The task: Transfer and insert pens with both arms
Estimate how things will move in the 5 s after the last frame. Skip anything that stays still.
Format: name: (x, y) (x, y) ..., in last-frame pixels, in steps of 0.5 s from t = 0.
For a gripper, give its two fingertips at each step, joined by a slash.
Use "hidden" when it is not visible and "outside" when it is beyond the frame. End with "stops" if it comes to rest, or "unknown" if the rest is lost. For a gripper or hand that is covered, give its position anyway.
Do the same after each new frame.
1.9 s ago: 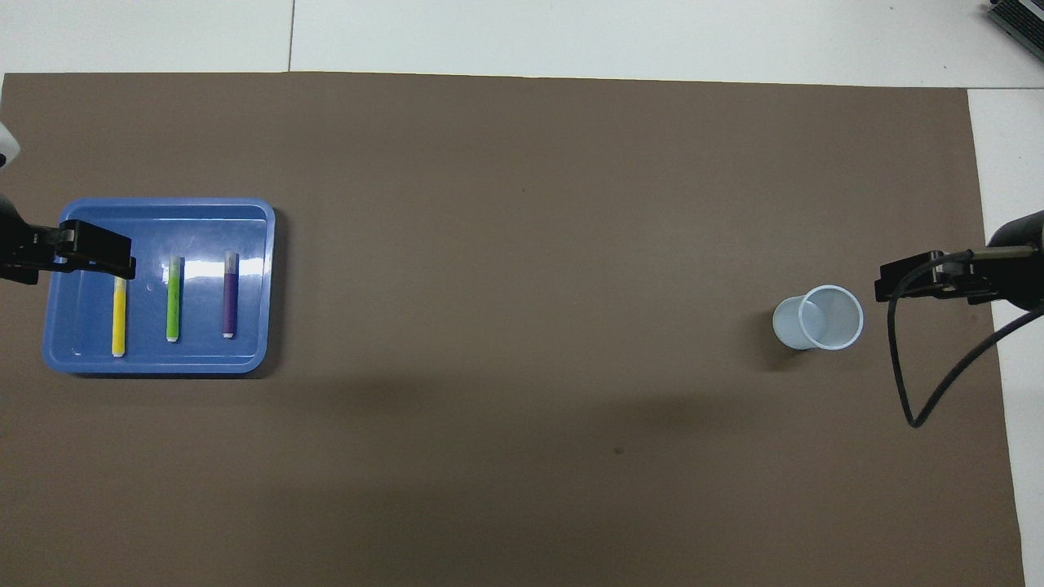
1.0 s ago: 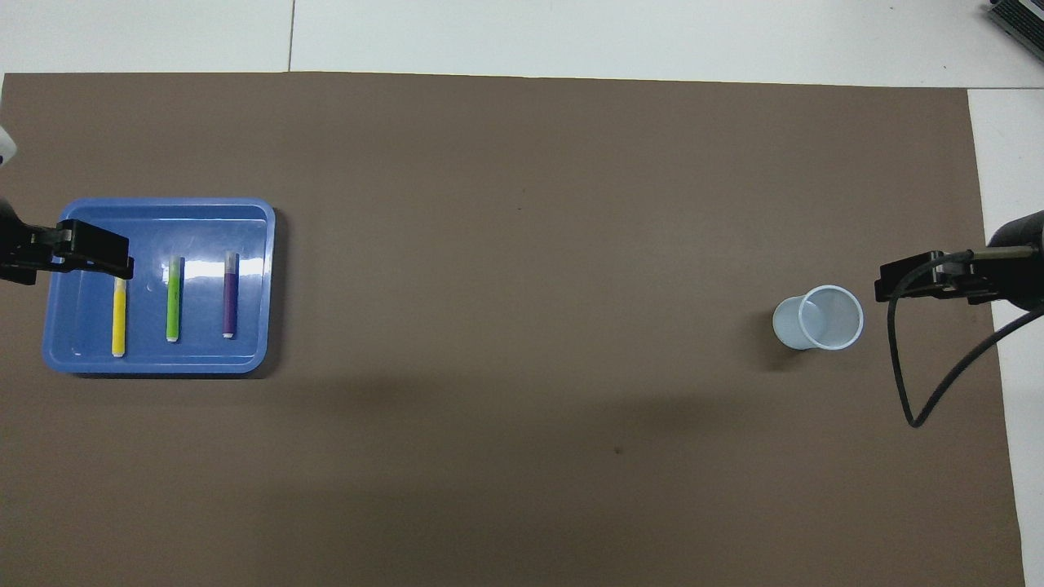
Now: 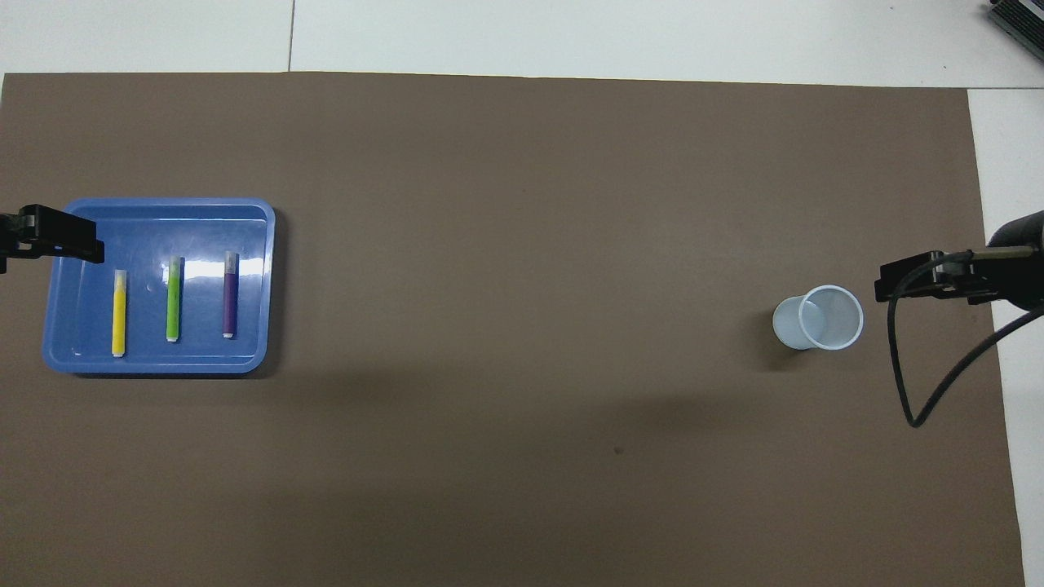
purple pen: (230, 295) (230, 295) (230, 295) (230, 295) (230, 295) (230, 295) (230, 295) (229, 295) (224, 295) (206, 290) (197, 279)
robot's left gripper: (93, 252)/outside (121, 266)/(37, 277) (166, 280)/(90, 289) (206, 287)/(141, 295) (228, 286)/(173, 293) (244, 280)/(193, 287) (241, 280)/(210, 284) (232, 280)/(222, 281) (232, 283)/(222, 284) (210, 274)/(199, 276) (198, 262)/(188, 267)

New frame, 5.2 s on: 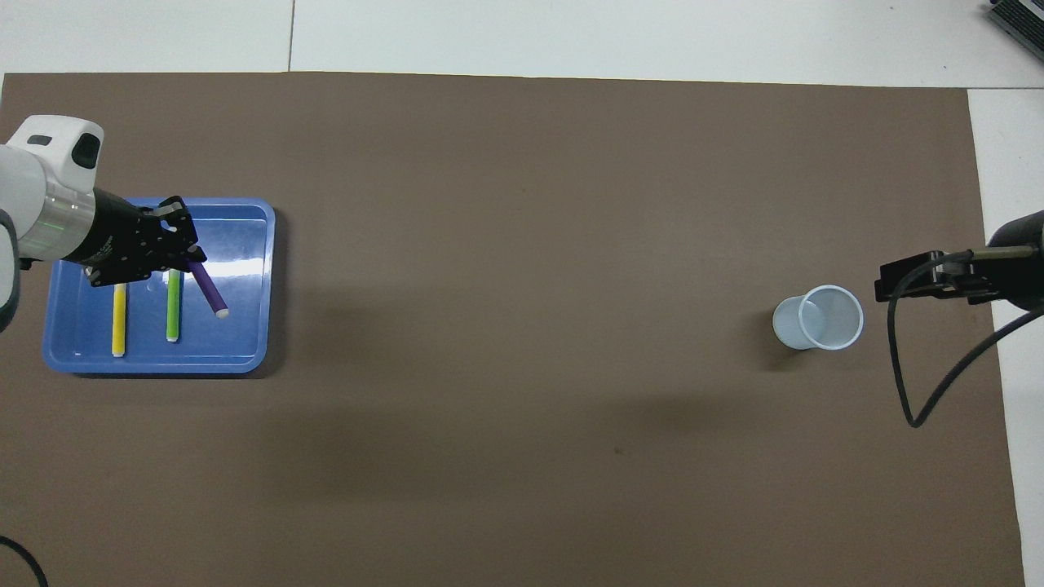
purple pen: (199, 274) (251, 266) (308, 275) (372, 298) (417, 316) (418, 324) (414, 327) (411, 329) stops
robot's left gripper: (198, 254)/(188, 262) (245, 247)/(239, 260) (303, 260)/(300, 274) (352, 285)/(351, 300) (408, 312)/(408, 327) (405, 314)/(405, 329) (399, 316)/(399, 332) (399, 319)/(399, 335) stops
robot's right gripper: (971, 293)/(883, 291) (971, 293)/(883, 291) (932, 296)/(849, 295) (804, 280)/(731, 274) (655, 285)/(581, 259) (563, 308)/(497, 268) (473, 359)/(404, 314) (460, 339)/(402, 298) (436, 335)/(396, 309) (426, 330)/(405, 316) (425, 331)/(404, 317)

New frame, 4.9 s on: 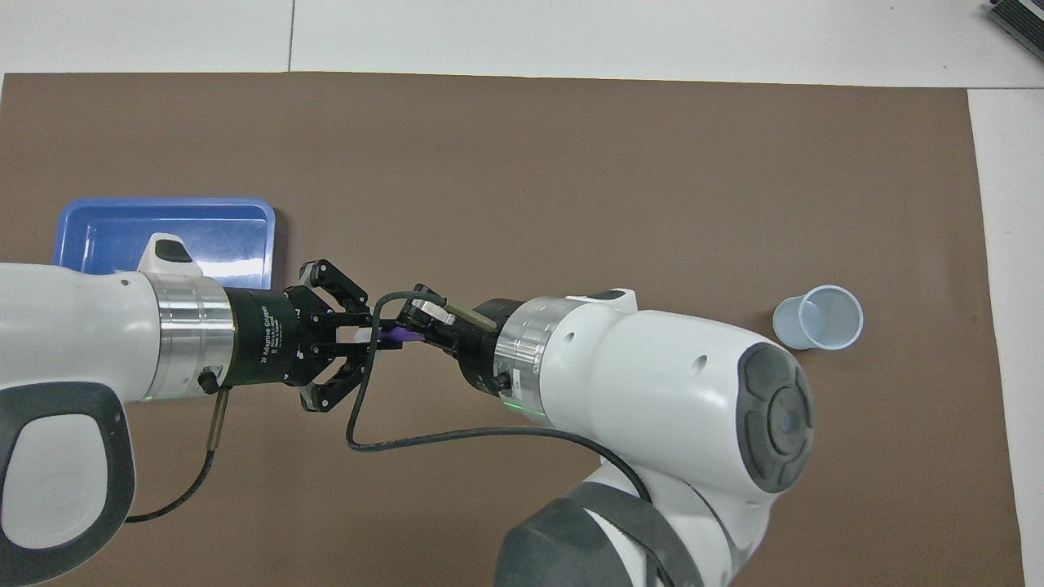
purple pen: (406, 334) (406, 334) (407, 335) (434, 336) (542, 328) (651, 315) hidden hidden (838, 310) (818, 321) hidden
robot's left gripper: (393, 324)/(394, 340) (392, 324)/(392, 340) (392, 323)/(392, 343) (385, 300)/(387, 367) (355, 301)/(350, 367) (299, 359)/(262, 398) (192, 366)/(149, 380) (156, 339)/(114, 349) (161, 309)/(116, 319) (171, 289)/(130, 299) (191, 284)/(151, 290)
robot's right gripper: (426, 331)/(404, 317) (421, 329)/(408, 321) (421, 330)/(407, 321) (432, 338)/(418, 330) (559, 312)/(545, 309) (705, 298)/(692, 303) (850, 274)/(838, 283) (840, 291)/(830, 300) (849, 297)/(838, 306) (869, 280)/(821, 321) (845, 278)/(789, 318)

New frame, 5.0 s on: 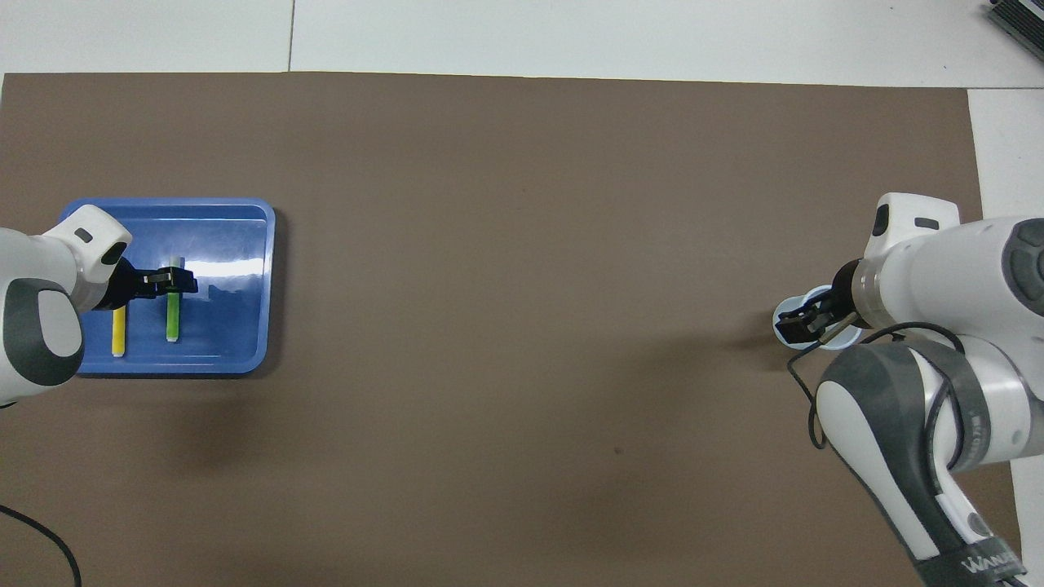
green pen: (173, 298) (175, 298) (178, 297) (176, 299) (164, 292) (173, 287) (190, 284) (220, 279) (263, 286) (278, 312) (306, 329)
robot's left gripper: (191, 284)/(151, 290) (190, 283)/(157, 288) (182, 282)/(172, 283) (182, 286)/(171, 288) (170, 279)/(159, 281) (159, 276)/(148, 280) (192, 272)/(183, 282) (225, 265)/(219, 279) (270, 277)/(267, 292) (279, 303)/(278, 320) (304, 317)/(303, 334)
robot's right gripper: (845, 279)/(788, 318) (819, 285)/(762, 318) (801, 293)/(742, 318) (783, 300)/(722, 316) (762, 310)/(703, 312) (694, 325)/(638, 303) (629, 314)/(580, 276) (530, 332)/(485, 282) (448, 368)/(394, 322) (386, 365)/(325, 318) (329, 329)/(277, 289)

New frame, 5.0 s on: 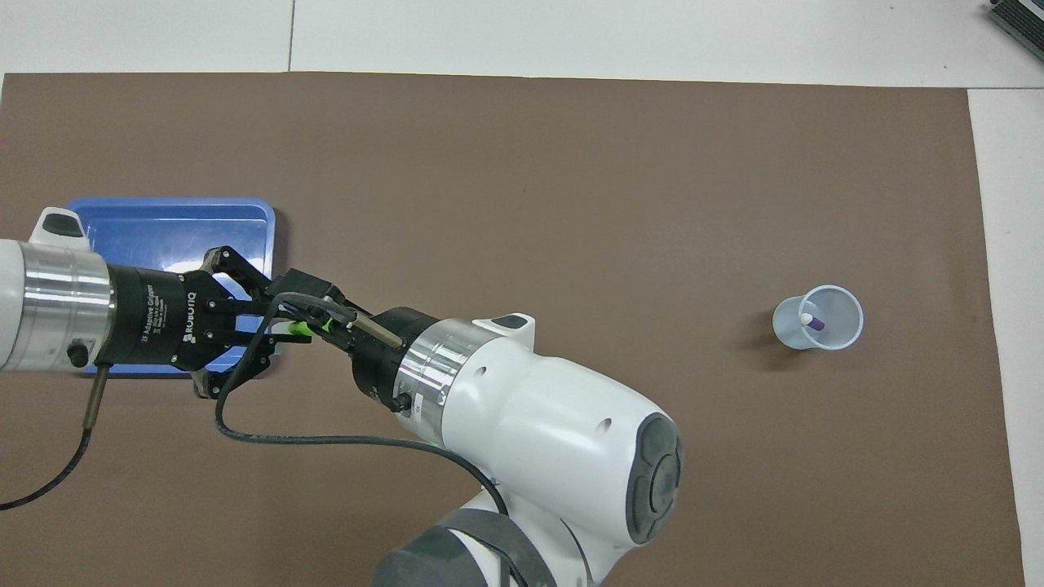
green pen: (307, 329) (307, 325) (307, 323) (307, 323) (307, 323) (317, 324) (341, 326) (438, 328) (605, 292) (772, 270) (851, 284)
robot's left gripper: (305, 317)/(304, 334) (306, 312)/(305, 329) (301, 309)/(301, 325) (300, 308)/(300, 325) (304, 305)/(303, 333) (303, 291)/(300, 350) (281, 291)/(277, 353) (217, 364)/(193, 408) (151, 397)/(108, 418) (87, 388)/(41, 396) (94, 348)/(52, 353)
robot's right gripper: (328, 329)/(276, 289) (322, 327)/(281, 296) (317, 322)/(297, 308) (316, 321)/(301, 311) (314, 320)/(299, 310) (316, 322)/(301, 312) (346, 327)/(330, 319) (445, 323)/(428, 322) (611, 283)/(596, 286) (784, 266)/(771, 276) (851, 286)/(840, 298)

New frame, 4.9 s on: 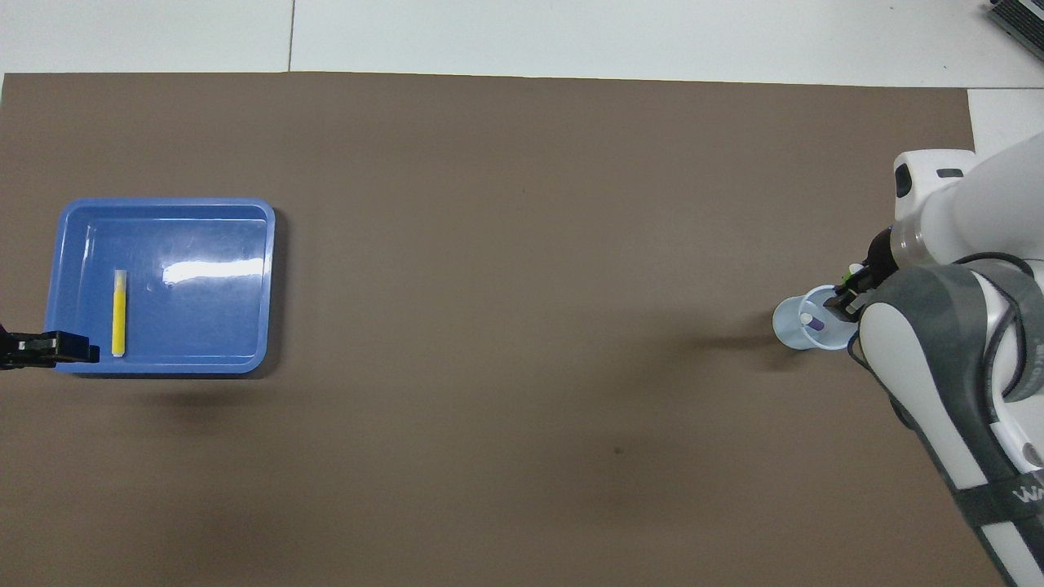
green pen: (851, 280) (847, 303) (833, 313) (812, 320) hidden hidden hidden hidden hidden hidden hidden
yellow pen: (119, 313) (119, 313) (119, 313) (119, 313) (117, 313) (116, 315) (114, 307) (140, 302) (176, 289) (252, 313) (289, 331)
robot's left gripper: (90, 353)/(48, 358) (108, 323)/(69, 328) (107, 307)/(68, 309) (131, 304)/(95, 306) (121, 301)/(110, 301) (119, 303)/(109, 303) (107, 292)/(96, 295) (143, 288)/(133, 296) (179, 279)/(174, 292) (256, 305)/(253, 319) (294, 325)/(292, 340)
robot's right gripper: (850, 283)/(839, 294) (850, 306)/(839, 317) (860, 306)/(836, 330) (872, 285)/(822, 328) (823, 291)/(767, 324) (774, 304)/(715, 322) (747, 315)/(686, 320) (734, 320)/(673, 318) (709, 324)/(651, 311) (621, 320)/(567, 290) (520, 349)/(460, 314)

